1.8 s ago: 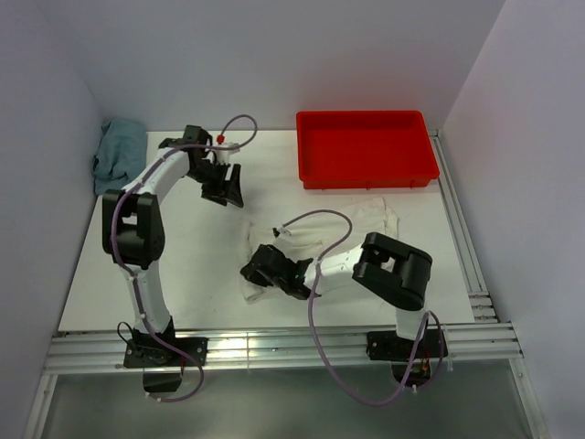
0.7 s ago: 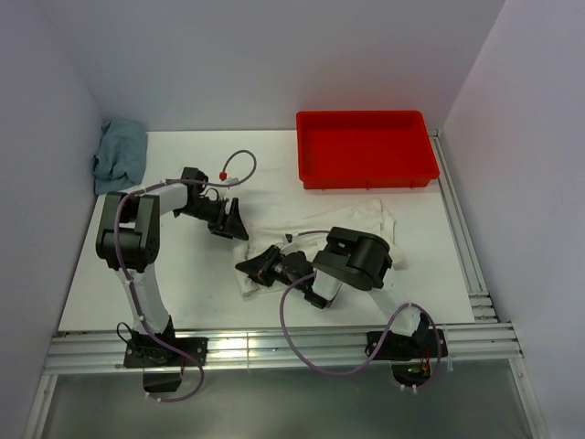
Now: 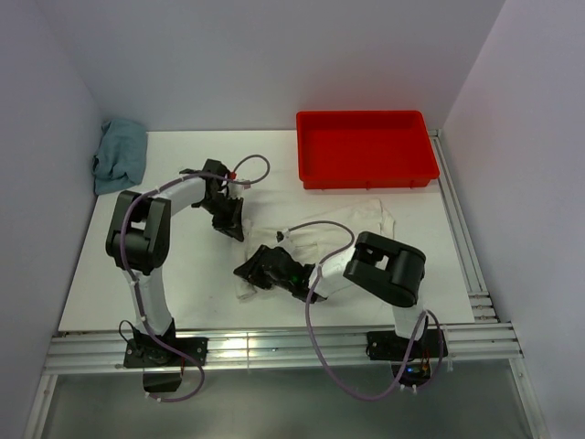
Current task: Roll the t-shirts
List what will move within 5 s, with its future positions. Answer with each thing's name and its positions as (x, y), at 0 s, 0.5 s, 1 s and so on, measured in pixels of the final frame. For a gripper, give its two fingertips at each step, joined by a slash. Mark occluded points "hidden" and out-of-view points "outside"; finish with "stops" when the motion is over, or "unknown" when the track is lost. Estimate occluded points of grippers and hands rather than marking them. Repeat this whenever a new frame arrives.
robot's left gripper: (241, 239)/(241, 239) (240, 244)/(240, 244) (239, 237)/(239, 237) (239, 233)/(239, 233) (239, 234)/(239, 234) (239, 233)/(239, 233) (231, 228)/(244, 230) (226, 204)/(244, 206) (228, 227)/(242, 228) (238, 231)/(248, 231) (243, 231)/(244, 231)
robot's right gripper: (235, 273)/(241, 276) (233, 295)/(241, 298) (246, 314)/(261, 315) (225, 255)/(241, 255) (232, 248)/(247, 248) (227, 254)/(241, 252) (237, 255)/(241, 255) (247, 257)/(250, 258) (245, 253)/(247, 255) (242, 252)/(244, 254) (244, 253)/(250, 256)

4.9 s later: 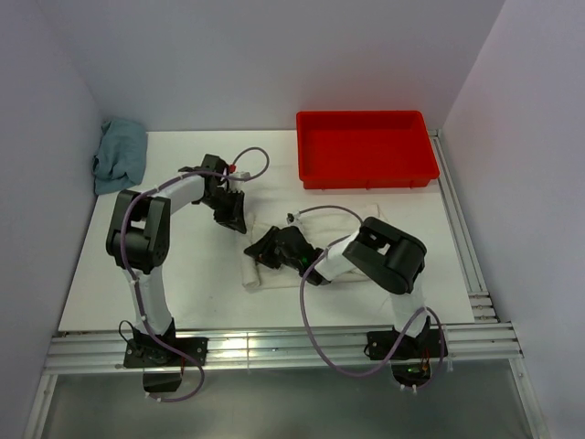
robot's left gripper: (243, 231)/(245, 231) (244, 231)/(245, 231) (244, 229)/(245, 229) (244, 229)/(245, 229) (244, 229)/(246, 229) (243, 228)/(247, 229) (241, 227)/(252, 229) (237, 206)/(254, 207) (234, 226)/(246, 225) (249, 231)/(258, 230) (253, 233)/(253, 233)
robot's right gripper: (245, 251)/(250, 254) (236, 251)/(246, 252) (239, 246)/(250, 245) (236, 245)/(247, 243) (241, 252)/(253, 250) (241, 262)/(254, 260) (249, 263)/(253, 263) (251, 264)/(255, 265) (254, 263)/(255, 265) (257, 267)/(257, 269) (248, 260)/(254, 267)

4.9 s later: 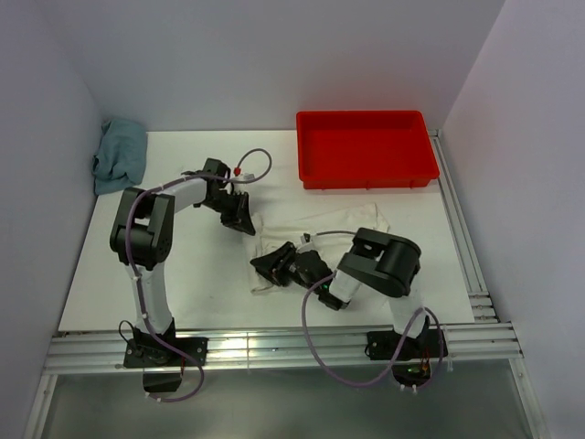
robot's left gripper: (253, 233)/(253, 233) (251, 231)/(251, 231) (250, 231)/(251, 231) (251, 230)/(251, 230) (251, 230)/(251, 230) (245, 220)/(262, 223) (236, 218)/(250, 219) (249, 237)/(258, 236) (254, 237)/(257, 237) (251, 234)/(254, 234) (250, 232)/(253, 233)
robot's right gripper: (251, 261)/(255, 267) (242, 265)/(257, 268) (246, 260)/(262, 259) (245, 267)/(260, 265) (252, 275)/(262, 274) (256, 279)/(261, 280) (256, 278)/(258, 280) (254, 279)/(256, 281) (245, 273)/(255, 281) (258, 281)/(277, 285) (240, 256)/(261, 256)

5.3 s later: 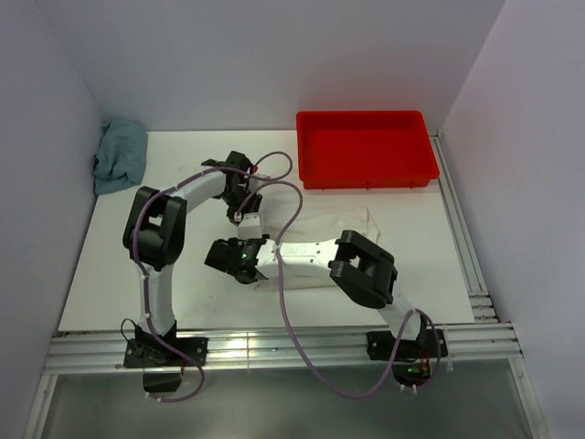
robot's left gripper: (251, 232)/(254, 233) (248, 232)/(255, 233) (249, 224)/(265, 228) (245, 220)/(256, 221) (257, 237)/(265, 235) (261, 237)/(261, 237) (259, 236)/(259, 236) stops
robot's right gripper: (247, 262)/(265, 260) (252, 276)/(262, 275) (261, 281)/(267, 282) (261, 280)/(264, 282) (258, 280)/(260, 282) (243, 273)/(255, 281) (250, 283)/(271, 288) (252, 273)/(278, 275) (241, 259)/(265, 258) (246, 264)/(265, 262) (256, 273)/(272, 270)

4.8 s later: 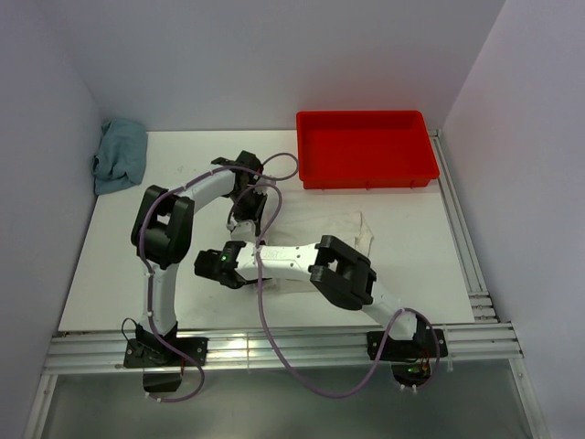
robot's left gripper: (256, 234)/(257, 234) (253, 233)/(259, 234) (243, 213)/(259, 215) (250, 231)/(260, 232) (261, 240)/(264, 240) (261, 240)/(261, 240) (260, 240)/(260, 240) (259, 237)/(260, 238) stops
robot's right gripper: (254, 272)/(271, 269) (259, 275)/(269, 274) (261, 276)/(268, 279) (259, 278)/(263, 282) (258, 280)/(261, 284) (248, 279)/(258, 286) (249, 295)/(261, 300) (258, 311)/(277, 314) (247, 262)/(268, 262) (243, 249)/(262, 247) (251, 260)/(267, 257)

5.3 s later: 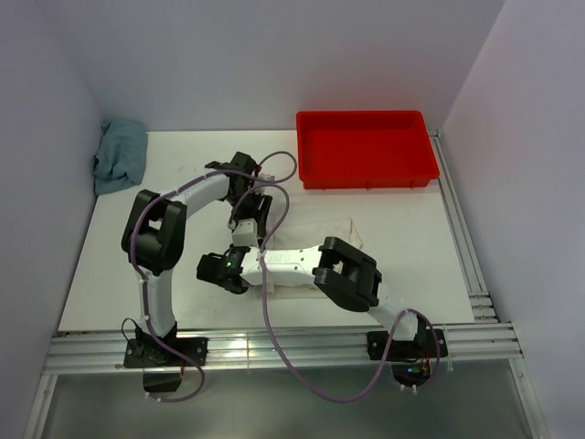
robot's left gripper: (250, 231)/(264, 235) (251, 213)/(268, 218) (250, 233)/(264, 237) (261, 244)/(272, 247) (269, 244)/(269, 244) (265, 240)/(266, 241) (264, 238)/(265, 239) (264, 238)/(265, 239) (262, 238)/(266, 239) (257, 225)/(274, 230) (257, 232)/(272, 236)
robot's right gripper: (256, 264)/(268, 262) (264, 272)/(276, 273) (270, 270)/(279, 274) (273, 268)/(277, 274) (271, 267)/(275, 272) (267, 265)/(284, 272) (256, 260)/(276, 262) (253, 259)/(272, 258) (263, 268)/(276, 268) (268, 270)/(278, 271) (263, 266)/(270, 269)

